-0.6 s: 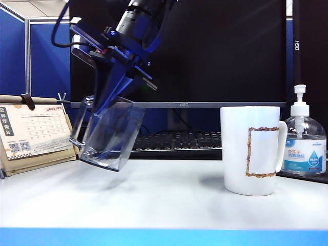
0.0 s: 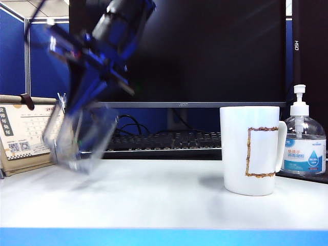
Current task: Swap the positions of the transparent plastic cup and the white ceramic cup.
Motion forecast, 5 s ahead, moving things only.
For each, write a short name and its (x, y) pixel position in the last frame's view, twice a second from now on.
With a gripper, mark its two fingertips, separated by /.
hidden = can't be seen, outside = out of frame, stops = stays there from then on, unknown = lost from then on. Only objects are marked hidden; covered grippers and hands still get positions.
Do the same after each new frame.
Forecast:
transparent plastic cup: (82, 137) (83, 142) (85, 147) (85, 153) stops
robot's right gripper: (65, 105)/(67, 106) (69, 117)/(71, 118) (67, 115)/(73, 118) (55, 110)/(78, 122) (52, 88)/(77, 102) outside outside outside outside outside outside

